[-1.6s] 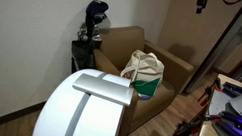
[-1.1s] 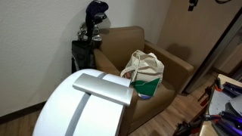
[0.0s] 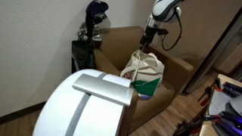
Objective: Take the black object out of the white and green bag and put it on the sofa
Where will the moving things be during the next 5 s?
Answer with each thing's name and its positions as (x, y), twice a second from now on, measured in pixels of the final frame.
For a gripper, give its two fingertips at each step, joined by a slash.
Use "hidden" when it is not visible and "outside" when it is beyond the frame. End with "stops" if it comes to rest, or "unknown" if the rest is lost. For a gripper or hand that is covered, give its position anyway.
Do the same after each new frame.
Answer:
black golf club headcover: hidden hidden hidden hidden hidden hidden hidden hidden hidden (137, 69) (138, 60)
white and green tote bag: (144, 74) (144, 74) (143, 74) (143, 75) (143, 76) (143, 79) (143, 81) (143, 83) (142, 82) stops
black robot gripper: (140, 49)/(145, 50) (140, 57)/(145, 57) (140, 64)/(146, 65) (141, 69)/(146, 70) (142, 74)/(147, 75) (141, 76)/(145, 77) (140, 79)/(143, 80) (138, 80)/(140, 81) (136, 71)/(138, 72) (134, 61)/(136, 62) (137, 46)/(139, 47)

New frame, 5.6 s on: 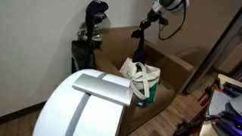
black golf club headcover: (139, 49) (152, 35) (156, 47) (156, 60) (154, 65) (151, 68) hidden hidden hidden hidden hidden
black robot gripper: (140, 28)/(142, 30) (155, 14)/(157, 16) (159, 28)/(161, 30) (159, 43)/(161, 44) (154, 52)/(156, 54) (150, 60)/(152, 61) (151, 63)/(154, 65) (152, 67)/(156, 69) (153, 67)/(157, 68) (152, 64)/(157, 65) (153, 55)/(158, 55)

